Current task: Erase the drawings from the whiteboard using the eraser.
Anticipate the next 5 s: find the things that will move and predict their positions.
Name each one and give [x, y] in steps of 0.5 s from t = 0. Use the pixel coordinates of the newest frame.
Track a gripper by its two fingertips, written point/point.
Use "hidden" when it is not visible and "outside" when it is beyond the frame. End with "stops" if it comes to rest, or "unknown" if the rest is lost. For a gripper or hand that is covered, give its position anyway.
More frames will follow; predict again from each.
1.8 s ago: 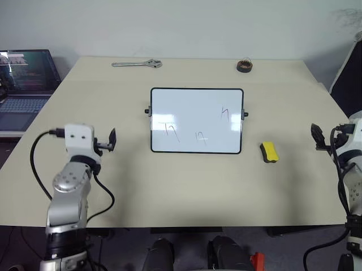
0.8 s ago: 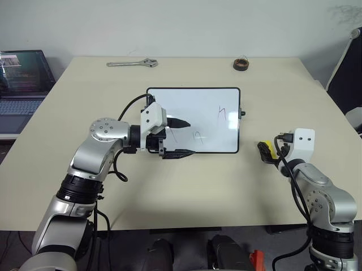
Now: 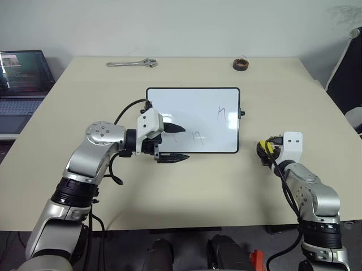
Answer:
yellow and black eraser: [267, 151] [268, 146] [241, 115] [226, 116] [223, 115] [220, 116] [225, 124] [228, 127] [229, 141] [227, 164] [214, 152]
left gripper: [186, 130]/[190, 156] [173, 122]/[182, 145] [170, 119]/[181, 141] [170, 120]/[181, 143] [170, 122]/[181, 145] [170, 124]/[181, 147] [171, 125]/[181, 149] [162, 128]/[174, 150] [145, 137]/[160, 156] [136, 146]/[153, 164] [139, 145]/[156, 163]
right gripper: [258, 143]/[278, 142] [258, 140]/[272, 138] [232, 113]/[244, 109] [218, 116]/[229, 109] [215, 116]/[225, 108] [213, 117]/[222, 109] [217, 126]/[227, 117] [219, 126]/[230, 121] [217, 140]/[230, 135] [213, 164]/[225, 157] [204, 155]/[212, 145]

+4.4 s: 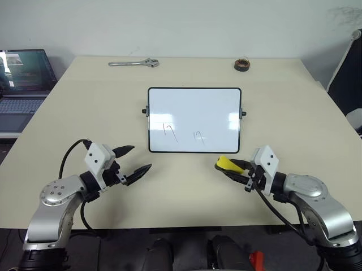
yellow and black eraser: [229, 166] [216, 154] [203, 143] [204, 138] [209, 142] [210, 137] [213, 130] [223, 145] [224, 153] [213, 147] [190, 131]
left gripper: [135, 146]/[152, 164] [138, 145]/[155, 164] [141, 144]/[158, 163] [143, 143]/[160, 163] [144, 141]/[160, 161] [145, 141]/[161, 160] [143, 140]/[159, 159] [135, 135]/[153, 152] [124, 135]/[145, 150] [119, 138]/[141, 151] [120, 139]/[141, 153]
right gripper: [215, 166]/[227, 159] [206, 156]/[215, 148] [197, 147]/[202, 136] [198, 143]/[201, 132] [203, 148]/[203, 136] [204, 142]/[206, 131] [206, 133]/[212, 123] [211, 145]/[221, 137] [209, 153]/[223, 147] [198, 147]/[212, 140] [180, 133]/[189, 124]

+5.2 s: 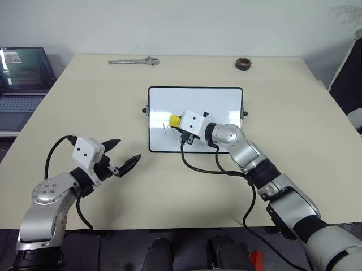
yellow and black eraser: [179, 123] [171, 129] [170, 121] [176, 120] [182, 127] [187, 129] [208, 117] [249, 134] [274, 142] [276, 141] [279, 143]
left gripper: [121, 139]/[141, 154] [120, 143]/[139, 158] [120, 144]/[139, 159] [122, 143]/[141, 158] [123, 141]/[143, 156] [124, 142]/[143, 158] [137, 130]/[155, 147] [193, 130]/[202, 153] [233, 133]/[235, 161] [220, 135]/[225, 160] [168, 132]/[184, 147]
right gripper: [172, 126]/[178, 116] [165, 134]/[167, 123] [165, 127]/[167, 115] [171, 126]/[173, 114] [177, 133]/[177, 121] [183, 135]/[183, 123] [202, 120]/[208, 111] [241, 132]/[251, 127] [265, 137]/[279, 135] [265, 135]/[287, 134] [264, 132]/[290, 131]

